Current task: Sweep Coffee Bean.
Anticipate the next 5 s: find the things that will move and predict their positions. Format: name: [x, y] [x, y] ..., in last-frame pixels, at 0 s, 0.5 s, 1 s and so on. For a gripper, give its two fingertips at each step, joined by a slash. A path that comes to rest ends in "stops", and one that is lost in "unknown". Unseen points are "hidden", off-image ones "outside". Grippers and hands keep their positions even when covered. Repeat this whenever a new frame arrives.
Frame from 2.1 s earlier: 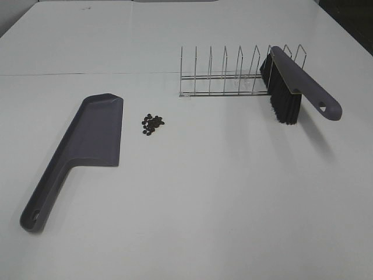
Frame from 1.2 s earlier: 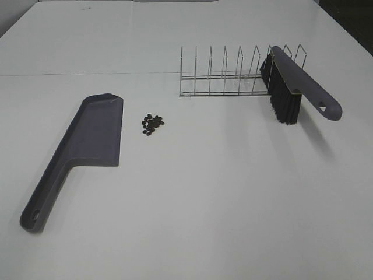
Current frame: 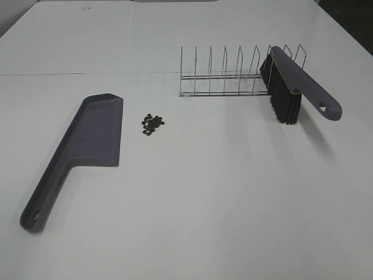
left gripper: outside outside outside outside outside outside outside outside [6, 150]/[41, 149] [20, 174]/[66, 173] [32, 180]/[72, 181]

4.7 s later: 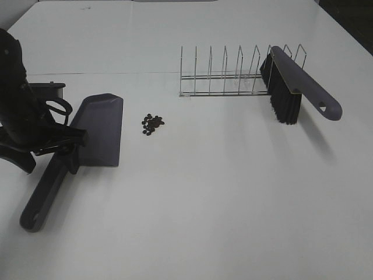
gray dustpan: [82, 149] [82, 149] [79, 146] [77, 127] [76, 111] stops
left gripper: [30, 173]/[75, 174] [34, 186]/[69, 188] [37, 182]/[64, 184] [37, 167]/[61, 168] [36, 153]/[61, 155] stops
right gripper: outside outside outside outside outside outside outside [301, 24]/[333, 26] [290, 40]/[320, 40] [278, 64]/[305, 63] [278, 82]/[302, 79]

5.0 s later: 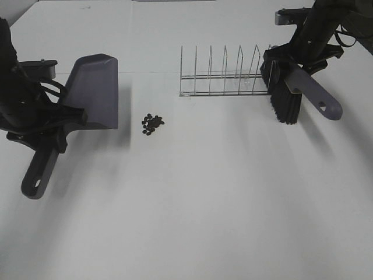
gray dustpan: [78, 111] [78, 111] [75, 123] [73, 135] [73, 146] [89, 160] [94, 160] stops
gray hand brush with black bristles: [294, 87] [298, 86] [300, 69] [302, 52] [297, 47] [256, 110] [204, 130] [149, 143] [152, 100] [199, 46] [287, 33]
pile of dark coffee beans: [152, 124] [152, 124] [152, 124] [152, 124] [152, 124] [152, 124] [152, 124] [110, 141] [97, 145] stops
left gripper: [37, 152]/[62, 153] [37, 152]/[62, 153] [34, 162]/[59, 163] [30, 172]/[56, 174] [29, 182]/[54, 184] [47, 197]/[71, 199] [50, 196]/[75, 199] stops
right gripper: [278, 82]/[302, 79] [281, 83]/[299, 79] [279, 66]/[298, 62] [276, 49]/[298, 44] [268, 44]/[293, 38] [232, 107]/[252, 101] [184, 130]/[200, 123] [125, 142]/[145, 133] [124, 95]/[145, 87] [166, 28]/[189, 21] [259, 19]/[283, 14]

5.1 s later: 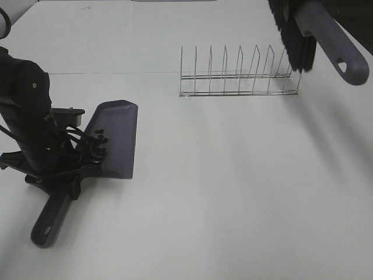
gray hand brush with black bristles: [312, 32] [317, 81] [313, 94] [303, 91] [299, 91] [296, 95] [295, 96] [294, 95] [294, 93] [289, 88] [287, 82]
right gripper: [286, 20]/[310, 16] [294, 75]/[315, 70] [293, 90]/[312, 85] [287, 85]/[304, 81] [282, 81]/[304, 78] [278, 78]/[307, 76] [277, 78]/[310, 77] [278, 79]/[299, 77] [279, 77]/[297, 74] [277, 68]/[293, 67] [272, 63]/[301, 64]

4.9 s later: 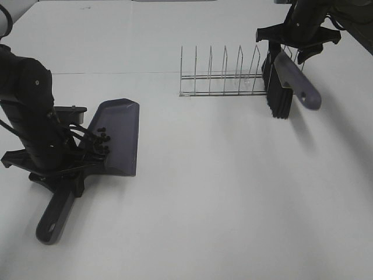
gray dustpan: [97, 157] [101, 155] [118, 148] [121, 154] stops
pile of dark coffee beans: [99, 143] [101, 141] [117, 135] [120, 142] stops
left gripper: [54, 194]/[79, 197] [58, 192]/[83, 195] [78, 188]/[103, 190] [77, 188]/[111, 186] [47, 147]/[86, 149] outside outside outside outside outside outside
right gripper: [272, 63]/[300, 64] [272, 62]/[307, 62] [276, 54]/[312, 54] [280, 42]/[318, 43] [287, 13]/[328, 14] outside outside outside outside outside outside

